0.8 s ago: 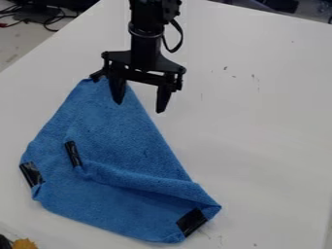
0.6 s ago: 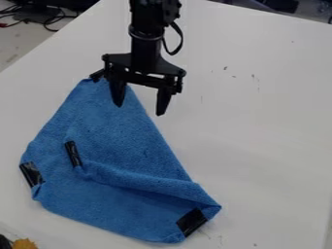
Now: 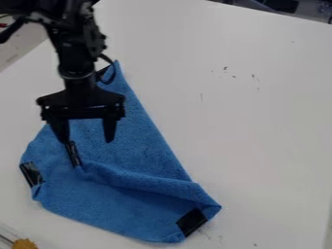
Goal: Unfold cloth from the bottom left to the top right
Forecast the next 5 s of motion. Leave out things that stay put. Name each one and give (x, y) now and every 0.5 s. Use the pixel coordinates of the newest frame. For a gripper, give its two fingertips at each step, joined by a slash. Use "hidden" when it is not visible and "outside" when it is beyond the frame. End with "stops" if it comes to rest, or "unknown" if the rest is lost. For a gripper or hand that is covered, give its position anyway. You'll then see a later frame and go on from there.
blue cloth: (115, 163) (115, 163) (115, 163) (115, 163) (115, 162) (116, 162) (117, 160) (127, 155) (137, 154) stops
black robot gripper: (65, 143)/(109, 142) (60, 153)/(102, 149) (58, 156)/(99, 151) (62, 158)/(94, 154) (78, 145)/(99, 142) (96, 128)/(107, 127) (132, 109)/(137, 109) (188, 93)/(194, 94) (211, 93)/(216, 93) (206, 93)/(226, 95) (203, 93)/(232, 96)

